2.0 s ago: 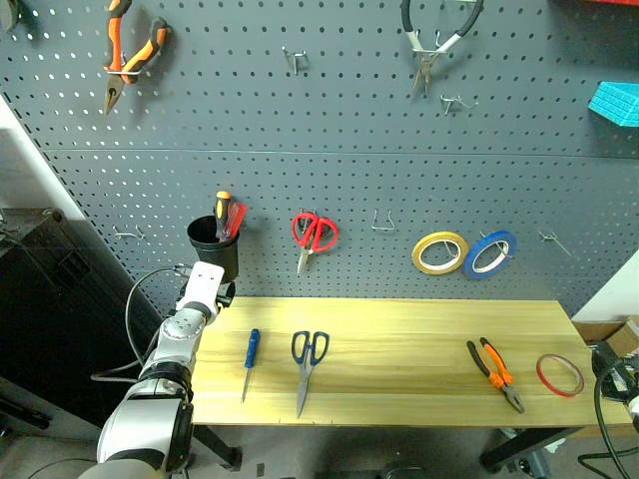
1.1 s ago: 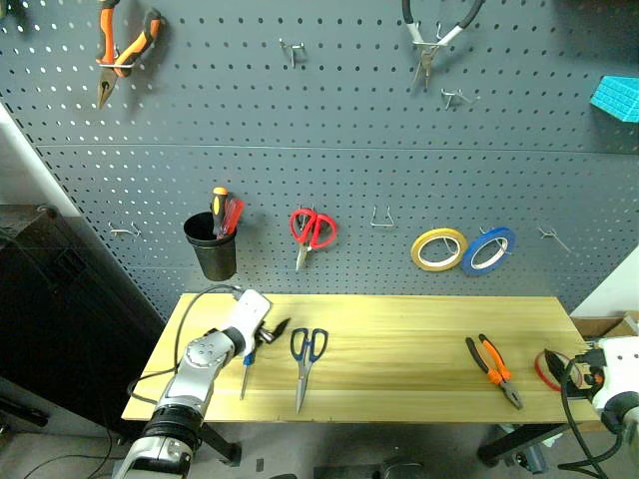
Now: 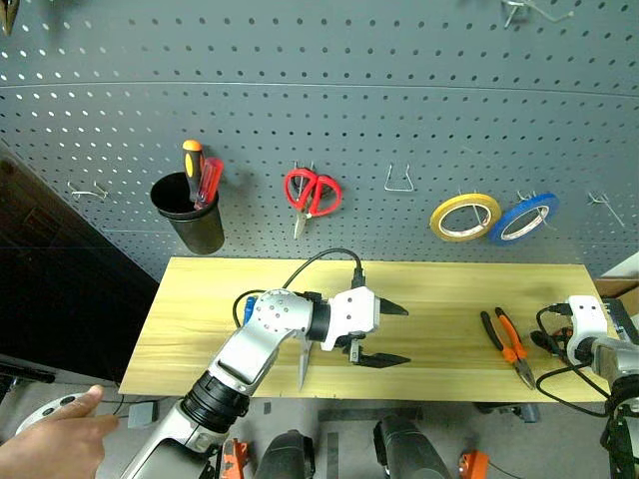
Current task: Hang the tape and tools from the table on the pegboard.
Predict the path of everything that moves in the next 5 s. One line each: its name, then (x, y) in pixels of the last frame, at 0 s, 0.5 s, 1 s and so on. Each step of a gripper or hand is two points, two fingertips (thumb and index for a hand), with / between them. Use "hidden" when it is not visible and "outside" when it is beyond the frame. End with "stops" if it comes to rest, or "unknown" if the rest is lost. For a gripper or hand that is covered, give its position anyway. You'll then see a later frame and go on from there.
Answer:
red tape roll: (570, 342) (574, 331) (599, 279) (619, 233) (626, 221) (604, 216) (593, 213) (589, 213) (593, 219) stops
orange and black pliers: (509, 346) (510, 347) (514, 349) (515, 349) (513, 347) (511, 346) (507, 343) (507, 343) (512, 348) (461, 276) (437, 224)
left gripper: (409, 313)/(411, 360) (417, 308)/(420, 357) (441, 278)/(448, 330) (457, 233)/(476, 286) (460, 230)/(480, 281) (427, 249)/(441, 295) (394, 280)/(400, 323) (398, 289)/(403, 333) (395, 290)/(401, 334) (335, 256)/(357, 288) (332, 246)/(357, 276)
right gripper: (531, 334)/(564, 331) (548, 327)/(563, 325) (573, 288)/(584, 284) (588, 243)/(601, 235) (599, 243)/(623, 230) (547, 288)/(586, 282) (494, 341)/(531, 340) (489, 339)/(525, 338) (498, 344)/(518, 340) (451, 284)/(470, 277) (426, 234)/(450, 224)
human hand: (98, 389)/(118, 422) (68, 414)/(92, 447) outside outside outside outside outside outside outside outside outside

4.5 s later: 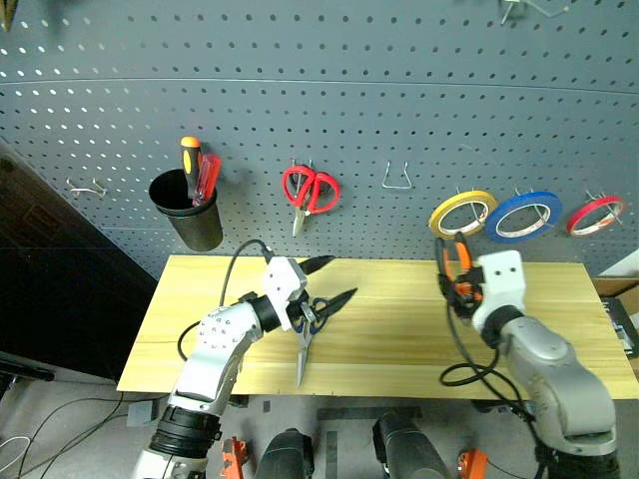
red tape roll: (595, 216) (593, 216) (591, 216) (585, 216) (584, 218) (589, 221) (598, 225) (600, 227) (603, 228) (609, 232) (610, 233)
orange and black pliers: (461, 276) (437, 224) (412, 172) (401, 158) (401, 164) (406, 165) (411, 166) (414, 167) (416, 167) (424, 168) (427, 170)
blue-handled scissors: (306, 337) (306, 337) (306, 337) (306, 337) (306, 337) (308, 336) (311, 335) (311, 324) (305, 292) (310, 243) (321, 214)
blue screwdriver: (245, 329) (245, 329) (245, 329) (245, 330) (245, 330) (247, 329) (251, 328) (253, 327) (254, 326) stops
left gripper: (335, 256)/(357, 288) (332, 246)/(357, 276) (329, 235)/(357, 263) (326, 244)/(353, 270) (310, 284)/(335, 309) (276, 333)/(307, 355) (294, 341)/(319, 346) (300, 335)/(307, 338) (293, 302)/(301, 309) (288, 255)/(299, 266) (301, 227)/(313, 240)
right gripper: (451, 284)/(470, 277) (426, 234)/(450, 224) (400, 183)/(430, 170) (389, 198)/(426, 183) (388, 272)/(425, 256) (367, 324)/(395, 294) (366, 332)/(392, 299) (370, 329)/(397, 296) (381, 303)/(412, 271) (385, 294)/(415, 255) (385, 287)/(416, 246)

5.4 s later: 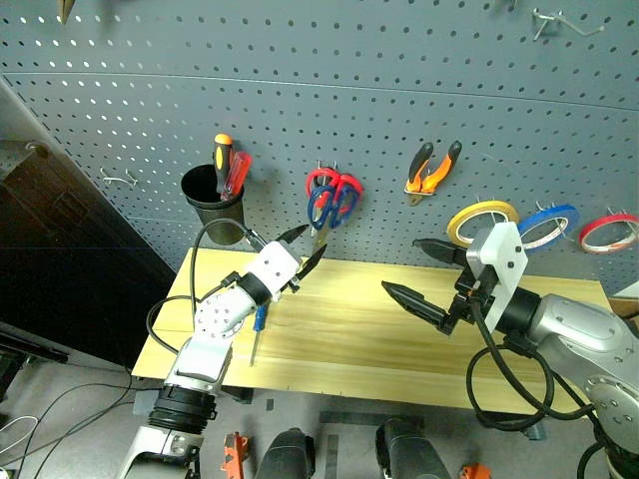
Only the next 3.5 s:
red tape roll: (609, 233) (605, 232) (608, 234) (607, 234) (614, 241) (613, 249) (611, 249) (609, 252)
orange and black pliers: (429, 174) (426, 173) (430, 174) (428, 174) (436, 179) (440, 184) (438, 185) (437, 189)
blue-handled scissors: (329, 216) (326, 209) (330, 210) (328, 208) (336, 208) (344, 213) stops
blue screwdriver: (259, 325) (259, 324) (260, 324) (242, 327) (230, 259) (220, 126) (225, 162) (224, 198)
left gripper: (310, 225)/(327, 244) (243, 308)/(278, 320) (233, 319)/(266, 322) (231, 326)/(246, 329) (226, 258)/(238, 261) (213, 126)/(231, 127) (214, 148)/(238, 150) (234, 145)/(272, 156)
right gripper: (381, 281)/(412, 242) (364, 300)/(396, 272) (343, 306)/(370, 270) (345, 303)/(371, 265) (349, 285)/(375, 241) (356, 273)/(379, 223) (359, 270)/(381, 220) (381, 247)/(411, 204)

